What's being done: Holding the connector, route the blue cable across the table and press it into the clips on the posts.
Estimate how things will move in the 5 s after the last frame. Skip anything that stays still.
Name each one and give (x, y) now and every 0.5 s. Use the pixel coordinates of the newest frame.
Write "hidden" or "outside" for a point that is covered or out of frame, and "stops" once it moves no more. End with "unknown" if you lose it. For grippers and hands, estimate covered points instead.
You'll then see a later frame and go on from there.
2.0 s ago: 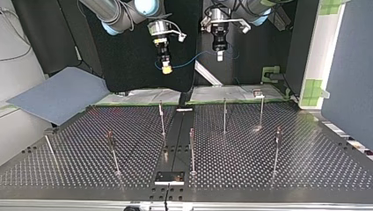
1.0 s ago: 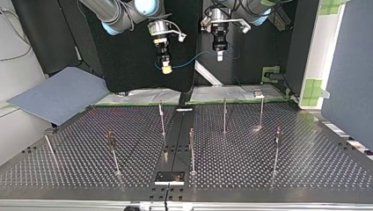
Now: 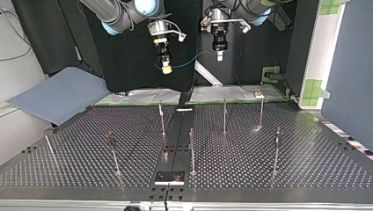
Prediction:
blue cable with yellow connector: (202, 54) (202, 54) (202, 54) (202, 54) (202, 54) (203, 53) (205, 52) (207, 51) (210, 54) (216, 63) (224, 73)
robot's left gripper: (220, 60) (220, 60) (220, 60) (220, 60) (219, 60) (218, 61) (218, 61) (218, 60) (223, 60) (234, 68) (248, 74)
robot's right gripper: (168, 70) (168, 70) (168, 70) (168, 70) (168, 70) (168, 70) (174, 68) (174, 60) (180, 67) (189, 80) (192, 88)

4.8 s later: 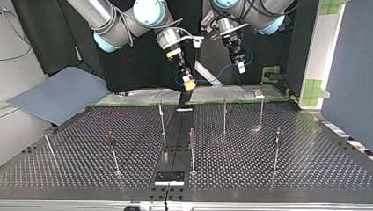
blue cable with yellow connector: (221, 71) (229, 75) (237, 83) (246, 95) (255, 105) (264, 112) (271, 118) (270, 125) (270, 127) (268, 133) (266, 136)
robot's left gripper: (243, 72) (256, 76) (271, 86) (279, 100) (291, 117) (299, 124) (316, 134) (307, 143) (309, 147) (307, 155) (304, 153)
robot's right gripper: (191, 84) (193, 91) (203, 94) (208, 103) (216, 111) (222, 121) (225, 129) (228, 141) (227, 139) (221, 144) (218, 147)

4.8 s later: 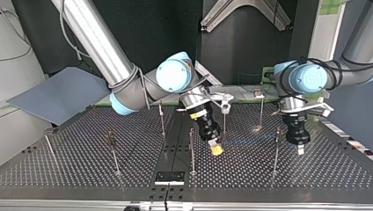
blue cable with yellow connector: (266, 138) (266, 135) (266, 132) (266, 130) (266, 129) (266, 129) (265, 129) (265, 129) (265, 129) (265, 129) (263, 127)
robot's left gripper: (302, 154) (306, 150) (308, 138) (297, 127) (295, 119) (278, 113) (265, 118) (260, 130) (258, 138) (259, 137) (258, 134)
robot's right gripper: (218, 146) (218, 146) (216, 143) (215, 140) (215, 139) (214, 138) (213, 139) stops

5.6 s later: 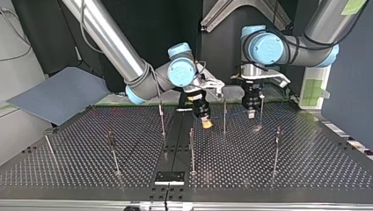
blue cable with yellow connector: (259, 114) (256, 106) (255, 104) (253, 102) (251, 104) (251, 104) (251, 103) (249, 104) (249, 109) (249, 114) (248, 114)
robot's left gripper: (252, 117) (246, 101) (245, 102) (241, 98) (240, 101) (240, 107) (239, 99) (237, 100) (240, 108) (243, 120) (242, 120)
robot's right gripper: (208, 121) (205, 111) (203, 104) (202, 103) (198, 104) (198, 107) (199, 105) (197, 108) (196, 109) (191, 112) (187, 114)

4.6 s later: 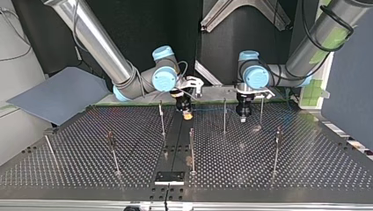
robot's left gripper: (244, 121) (241, 118) (241, 111) (235, 99) (224, 91) (207, 91) (205, 100) (205, 107) (204, 107) (204, 107) (204, 111)
robot's right gripper: (189, 112) (187, 114) (187, 113) (187, 113) (184, 114) (180, 114) stops

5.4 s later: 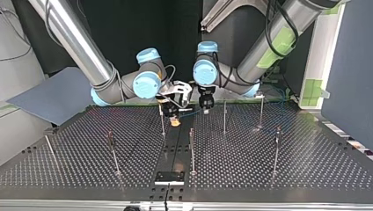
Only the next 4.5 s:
blue cable with yellow connector: (242, 112) (238, 111) (235, 112) (232, 114) (229, 117) (225, 124) (220, 132) (215, 139) (214, 138) (211, 136)
robot's left gripper: (206, 113) (209, 116) (212, 119) (215, 128) (209, 134) (209, 141) (213, 156) (216, 160) (215, 155) (217, 147)
robot's right gripper: (176, 119) (166, 116) (162, 119) (155, 124) (159, 126) (159, 132) (153, 140) (146, 146) (145, 148) (135, 151)

